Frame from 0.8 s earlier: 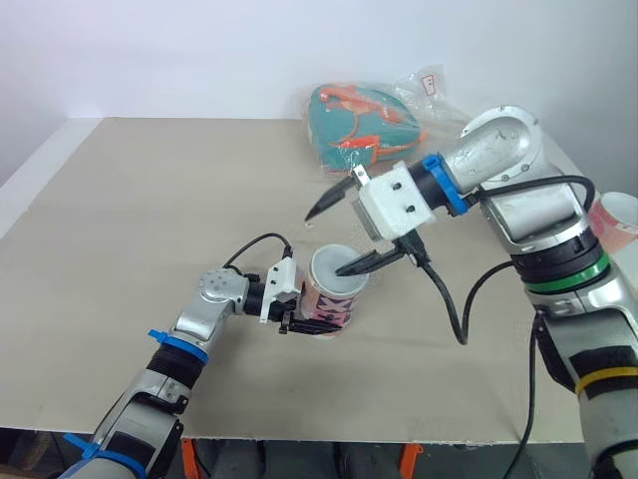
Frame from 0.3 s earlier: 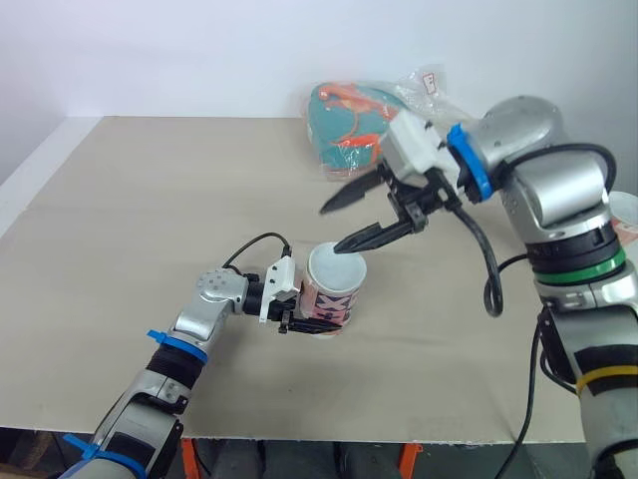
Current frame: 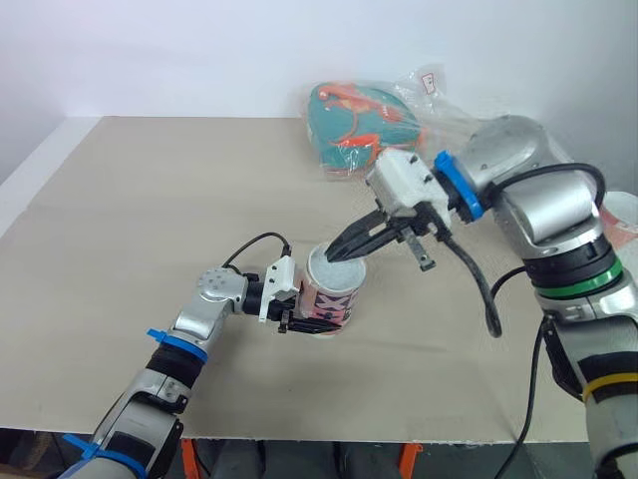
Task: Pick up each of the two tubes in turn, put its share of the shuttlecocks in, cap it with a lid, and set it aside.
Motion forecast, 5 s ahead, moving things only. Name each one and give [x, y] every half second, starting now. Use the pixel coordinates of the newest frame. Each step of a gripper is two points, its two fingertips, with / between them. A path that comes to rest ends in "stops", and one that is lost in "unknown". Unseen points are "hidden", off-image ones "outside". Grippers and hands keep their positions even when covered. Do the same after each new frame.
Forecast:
pink tube with navy X pattern: [330, 291] [328, 292] [327, 290] [324, 296] [322, 301] [321, 301] [319, 301] [319, 293] [405, 236] [496, 213] [522, 224]
white round lid: [336, 266] [334, 269] [332, 266] [328, 274] [324, 280] [322, 280] [321, 280] [321, 269] [415, 206] [516, 180] [547, 191]
left gripper: [342, 326]/[339, 290] [341, 326]/[338, 290] [341, 324]/[337, 289] [324, 338]/[328, 296] [308, 346]/[316, 299] [292, 337]/[290, 284] [276, 328]/[264, 270] [277, 315]/[260, 258] [311, 290]/[296, 239] [347, 277]/[335, 228] [352, 279]/[341, 231]
right gripper: [328, 260]/[324, 253] [324, 276]/[320, 270] [325, 268]/[322, 262] [362, 302]/[361, 272] [385, 329]/[386, 280] [353, 333]/[357, 282] [322, 337]/[329, 284] [309, 323]/[316, 281] [383, 254]/[404, 228] [468, 222]/[498, 205] [482, 235]/[528, 216]

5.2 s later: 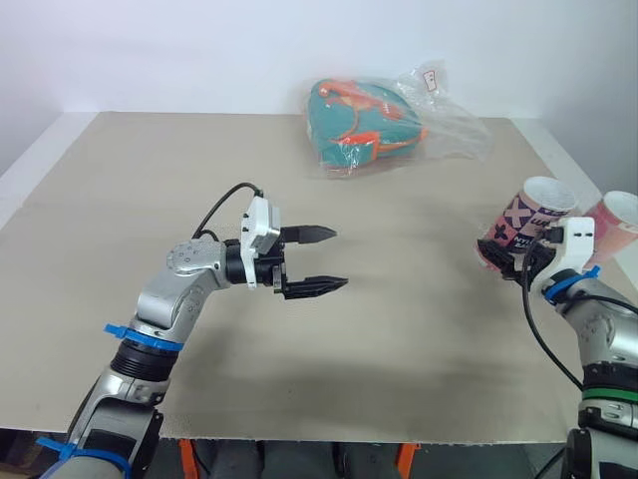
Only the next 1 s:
left gripper: [349, 280]/[337, 234] [311, 287]/[291, 251] [272, 294]/[246, 268]
right gripper: [477, 241]/[532, 220] [419, 266]/[458, 241] [362, 291]/[384, 263]

